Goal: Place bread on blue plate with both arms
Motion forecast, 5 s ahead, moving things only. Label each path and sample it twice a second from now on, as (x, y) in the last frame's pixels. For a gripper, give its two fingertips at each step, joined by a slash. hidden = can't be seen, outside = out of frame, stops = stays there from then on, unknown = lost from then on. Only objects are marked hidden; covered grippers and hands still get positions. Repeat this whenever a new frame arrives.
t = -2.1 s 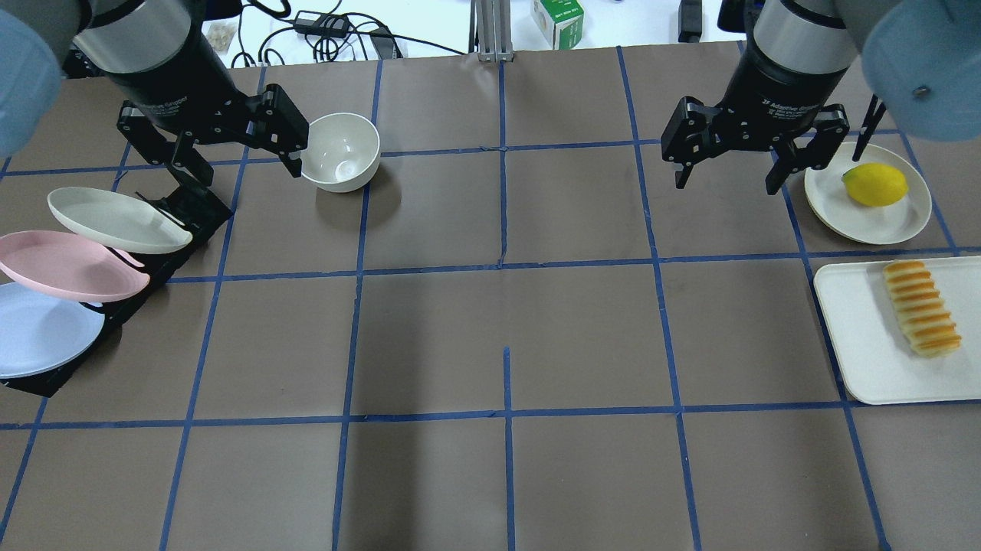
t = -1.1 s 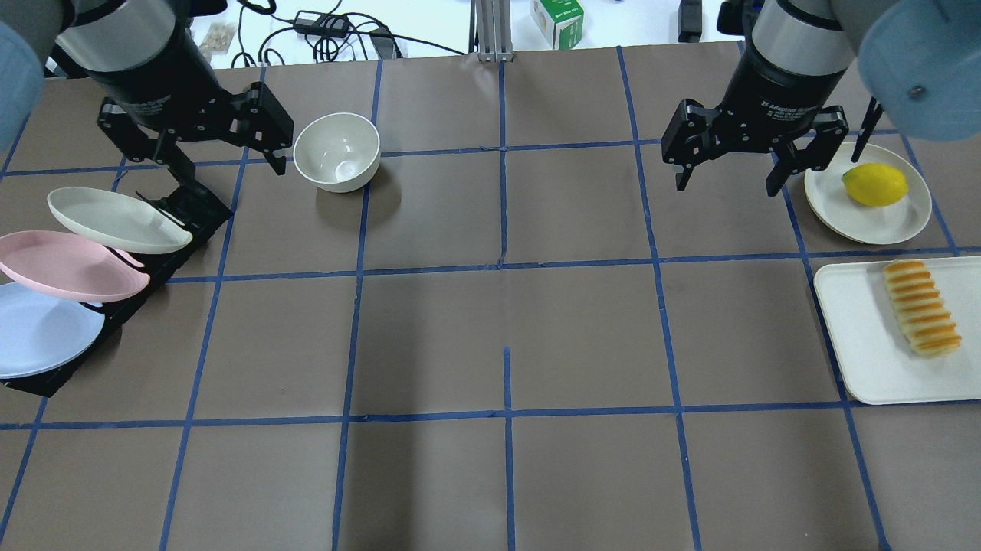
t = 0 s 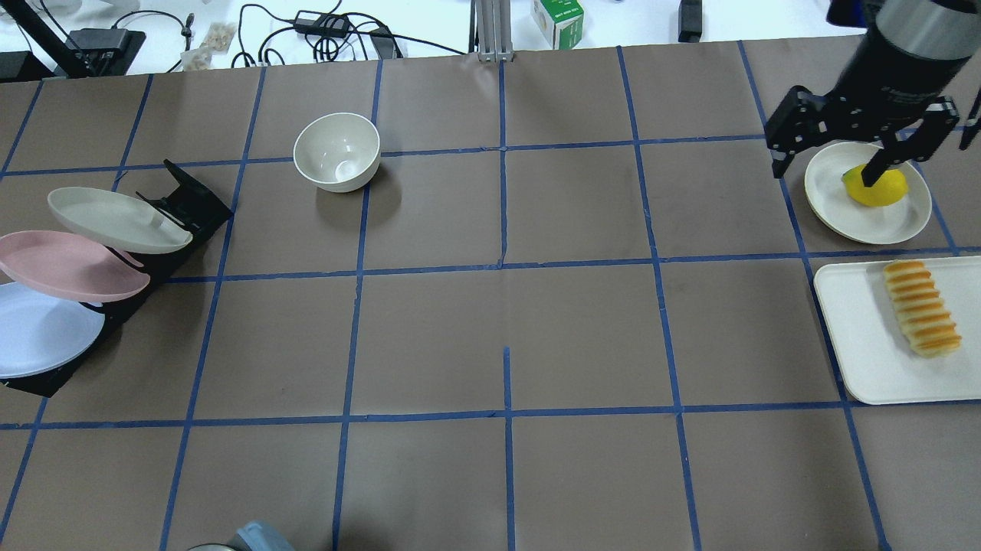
blue plate: (31, 329) (31, 329) (31, 329) (30, 330) (26, 333) (23, 333) (17, 327) (17, 337) (140, 295) (307, 234) (429, 227)
ridged bread loaf: (921, 308) (921, 308) (921, 308) (921, 308) (921, 308) (921, 308) (920, 308) (925, 314) (926, 300) (934, 270) (927, 243)
robot's left gripper: outside outside outside outside outside outside outside outside (33, 317)/(33, 317) (233, 250)/(233, 250) (381, 250)/(381, 250)
robot's right gripper: (814, 178)/(897, 185) (890, 202)/(969, 206) (911, 229)/outside (919, 265)/outside (908, 299)/(974, 303) (901, 300)/(964, 300) (893, 297)/(952, 298) (906, 302)/(928, 303) (910, 294)/(923, 294) (920, 258)/(929, 258) (909, 223)/(918, 223)

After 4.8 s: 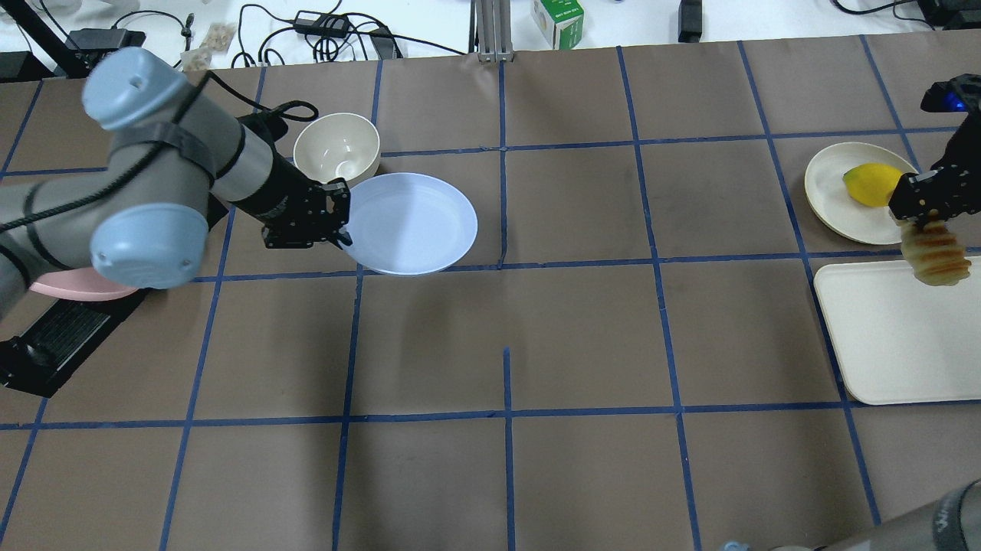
blue plate: (408, 223) (469, 239) (495, 276) (498, 285) (500, 292) stops
ridged bread loaf: (932, 248) (913, 232) (882, 218) (816, 211) (742, 206) (611, 210) (573, 240) (536, 270) (499, 299) (494, 297) (490, 293)
robot's left gripper: (346, 243)/(346, 243) (430, 271)/(430, 271) (441, 302)/(441, 302) (441, 314)/(455, 303) (369, 267)/(420, 234) (278, 212)/(351, 198) (255, 175)/(333, 173) (227, 175)/(308, 170) (223, 182)/(304, 176) stops
robot's right gripper: (916, 232)/(925, 232) (892, 213)/(901, 213) (864, 202)/(873, 202) (813, 194)/(822, 195) (733, 186)/(742, 187) (610, 192)/(619, 193) (517, 225)/(525, 226) (494, 260)/(501, 261) (498, 284)/(505, 285) (487, 279)/(515, 282) (478, 258)/(534, 265)

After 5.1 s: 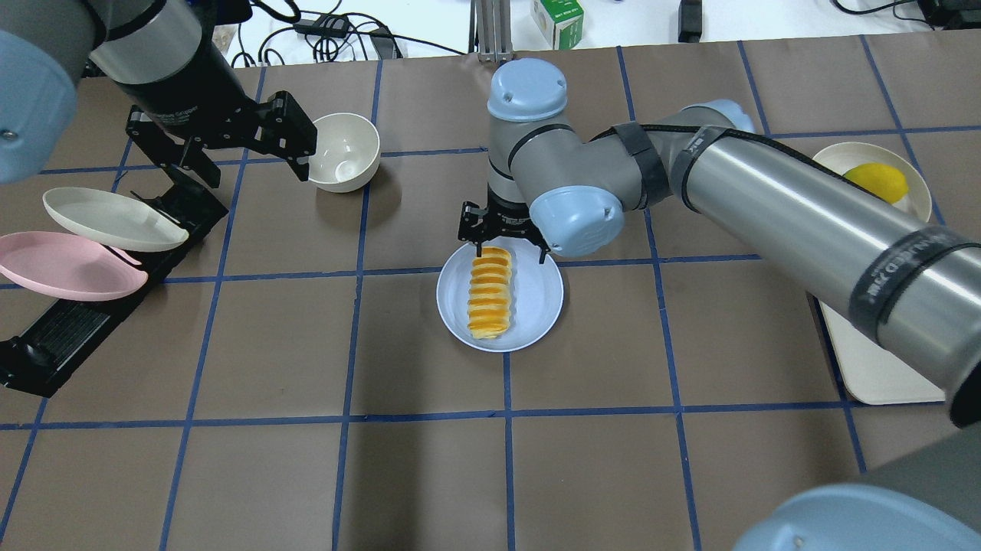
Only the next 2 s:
robot's right gripper: (486, 249)/(543, 256) (590, 191)/(655, 196) (658, 187)/(735, 186) (666, 178)/(747, 177) (664, 175)/(747, 177)

